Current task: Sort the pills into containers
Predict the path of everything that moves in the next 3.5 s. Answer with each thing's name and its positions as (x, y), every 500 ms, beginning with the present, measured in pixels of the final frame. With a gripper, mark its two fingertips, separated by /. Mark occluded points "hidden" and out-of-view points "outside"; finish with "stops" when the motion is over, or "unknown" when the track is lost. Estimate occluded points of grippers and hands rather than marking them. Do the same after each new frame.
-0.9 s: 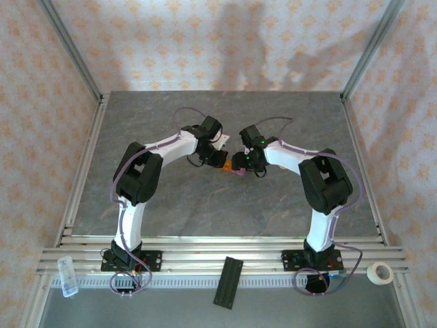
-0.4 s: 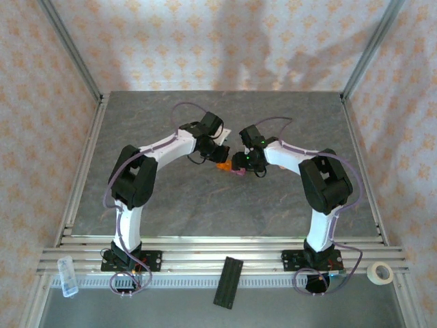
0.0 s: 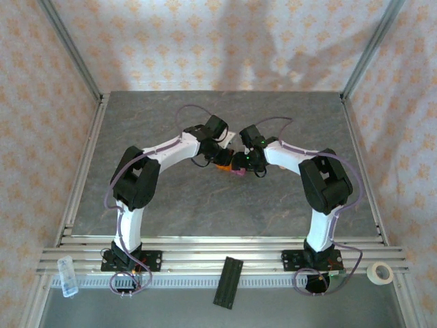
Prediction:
robot's left gripper: (229, 162)/(229, 162) (227, 169)/(227, 169) (227, 160)/(227, 160) (180, 130)/(203, 133) (127, 133)/(155, 132) (127, 156)/(152, 154) (135, 155)/(159, 155) (134, 150)/(158, 150)
robot's right gripper: (236, 167)/(251, 168) (236, 167)/(251, 168) (240, 164)/(254, 166) (265, 125)/(288, 133) (318, 132)/(341, 147) (316, 153)/(338, 166) (300, 155)/(322, 163) (300, 149)/(322, 157)

